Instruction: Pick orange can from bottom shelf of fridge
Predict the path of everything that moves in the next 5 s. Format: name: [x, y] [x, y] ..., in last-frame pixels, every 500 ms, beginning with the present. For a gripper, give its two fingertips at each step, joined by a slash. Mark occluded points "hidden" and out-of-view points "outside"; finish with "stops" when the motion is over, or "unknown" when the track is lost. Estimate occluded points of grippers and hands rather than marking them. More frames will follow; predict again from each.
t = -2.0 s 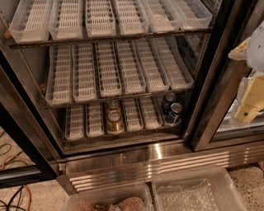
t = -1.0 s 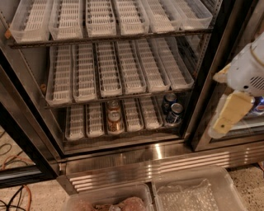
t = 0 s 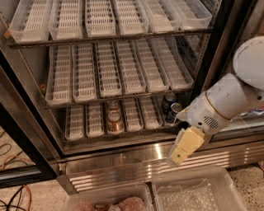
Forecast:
robot gripper with yellow fingers: [171, 164]/[177, 116] [152, 168]/[163, 124] [135, 169]/[151, 130] [125, 166]/[144, 130] [121, 162]/[142, 129] [109, 152]/[134, 125] [106, 147]/[133, 122] [104, 146]/[132, 122] [102, 145]/[131, 123] [100, 145]/[131, 124] [92, 140]/[127, 117]

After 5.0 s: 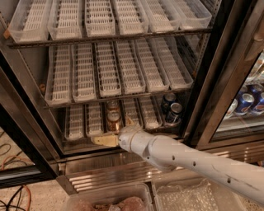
orange can: [114, 121] [114, 121] [114, 121] [114, 121] [114, 121] [114, 121] [113, 121] [113, 120] [112, 116] [117, 115] [120, 116]
robot gripper with yellow fingers: [92, 140]/[127, 117] [92, 139]/[127, 118] [92, 138]/[128, 118] [92, 135]/[129, 117] [93, 134]/[131, 118] [99, 128]/[126, 117] [104, 124]/[122, 118] [104, 123]/[122, 117] [103, 120]/[121, 113] [107, 119]/[127, 111] [111, 122]/[130, 111]

